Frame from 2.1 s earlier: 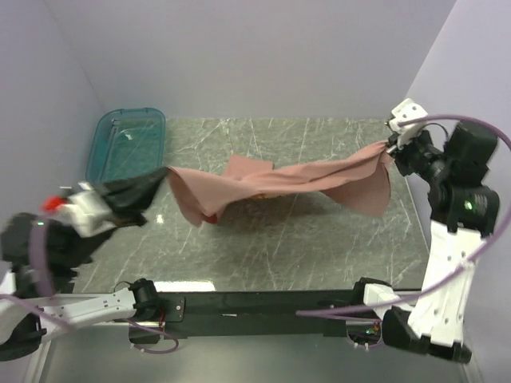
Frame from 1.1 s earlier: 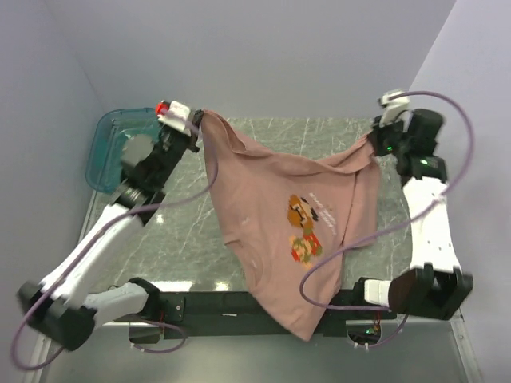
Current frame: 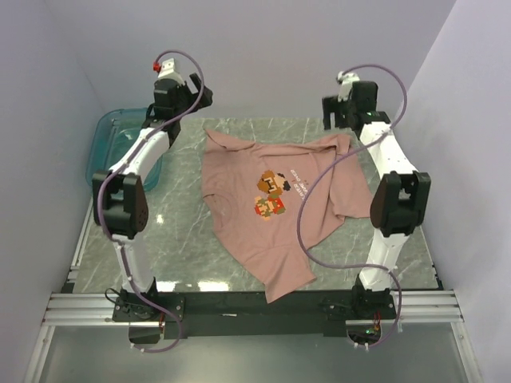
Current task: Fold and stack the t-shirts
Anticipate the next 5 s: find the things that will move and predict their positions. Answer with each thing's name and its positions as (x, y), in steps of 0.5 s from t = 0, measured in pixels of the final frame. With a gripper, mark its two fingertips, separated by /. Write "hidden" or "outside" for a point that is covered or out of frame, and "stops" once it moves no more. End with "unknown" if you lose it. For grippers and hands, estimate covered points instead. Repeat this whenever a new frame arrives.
robot's left gripper: (189, 99)/(211, 92) (192, 159)/(210, 156) (224, 234)/(239, 234) (224, 254)/(240, 247) (220, 261)/(238, 250) (227, 259)/(245, 248) (235, 256)/(238, 255) (202, 238)/(204, 237) (211, 256)/(224, 249) (228, 253)/(230, 252) (209, 240)/(209, 240)
robot's right gripper: (325, 122)/(346, 118) (318, 200)/(330, 189) (318, 201)/(330, 189) (318, 202)/(330, 190) (318, 202)/(330, 190) (319, 202)/(330, 191) (320, 202)/(331, 191) (321, 201)/(333, 190) stops

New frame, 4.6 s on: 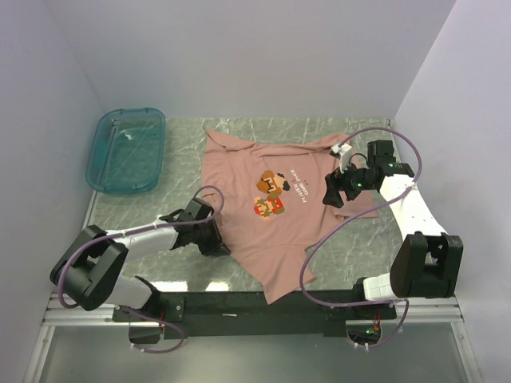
pink t-shirt with pixel-art print: (277, 202) (272, 203) (266, 203) (266, 203) (266, 203) (266, 203) (269, 200) (270, 199) (270, 199) (271, 201) (275, 205)
robot's left gripper: (229, 252)/(229, 252) (206, 240)/(206, 240) (184, 228)/(185, 228) (175, 211)/(192, 204) (160, 189)/(185, 183) (159, 187)/(184, 182) (161, 189)/(186, 184) (165, 190)/(189, 185) (176, 194)/(197, 191) (180, 196)/(200, 192) (182, 196)/(202, 194)
robot's right gripper: (323, 201)/(336, 189) (324, 202)/(336, 189) (325, 203)/(337, 191) (340, 186)/(353, 177) (324, 164)/(336, 158) (329, 162)/(331, 161) (328, 116)/(347, 107) (327, 151)/(342, 146) (325, 198)/(334, 195) (334, 208)/(339, 205) (350, 230)/(355, 227)

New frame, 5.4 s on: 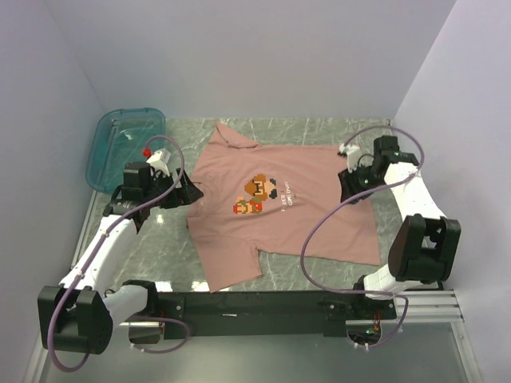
pink t-shirt with pixel-art print: (275, 205) (275, 205) (275, 205) (275, 205) (275, 205) (275, 205) (275, 207) (273, 215) stops
robot's left gripper: (183, 197)/(202, 194) (185, 203)/(204, 198) (179, 204)/(201, 198) (175, 209)/(197, 199) (181, 229)/(199, 215) (192, 226)/(193, 225) (198, 228)/(198, 228) (196, 254)/(196, 253) (177, 230)/(196, 221) (181, 157)/(197, 153) (186, 139)/(195, 136)
robot's right gripper: (342, 203)/(349, 198) (326, 193)/(334, 189) (329, 187)/(337, 182) (334, 186)/(342, 181) (334, 186)/(342, 182) (335, 186)/(343, 181) (334, 187)/(342, 183) (334, 187)/(341, 183) (334, 188)/(341, 183) stops

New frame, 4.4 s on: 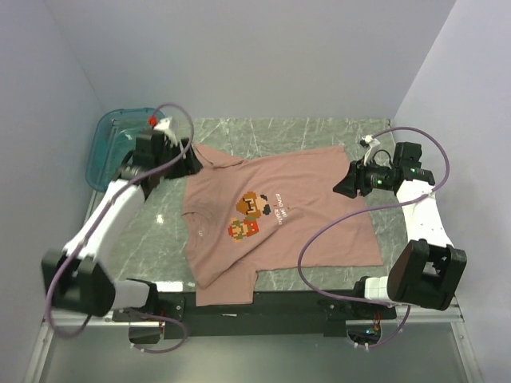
robot's left gripper: (183, 169)/(201, 165) (184, 141)/(193, 137) (191, 143)/(199, 140) (193, 144)/(201, 140) (198, 142)/(198, 142) (195, 135)/(197, 133) (197, 141)/(201, 137) (207, 153)/(214, 151) (210, 162)/(216, 160) (212, 164)/(216, 163) (217, 160)/(217, 160)

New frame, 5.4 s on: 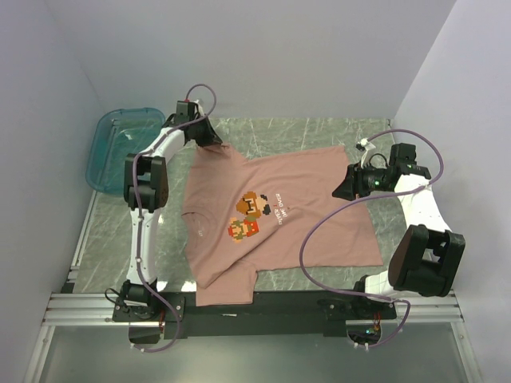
robot's left gripper: (221, 142)/(221, 142) (218, 134)/(224, 128) (197, 129)/(206, 124) (176, 129)/(188, 125) (178, 142)/(189, 138) (184, 147)/(195, 143) (185, 148)/(196, 145) stops

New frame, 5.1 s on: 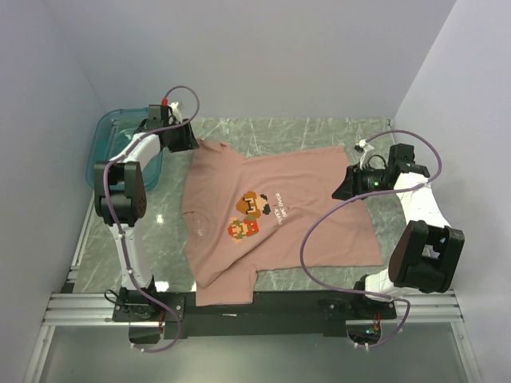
robot's left gripper: (188, 149)/(199, 146) (189, 151)/(199, 149) (189, 150)/(199, 148) (189, 151)/(199, 149) (189, 150)/(199, 148) (190, 152)/(199, 150) (190, 145)/(199, 144) (191, 145)/(198, 144) (193, 143)/(198, 142) (196, 142)/(201, 141) (200, 142)/(200, 142)

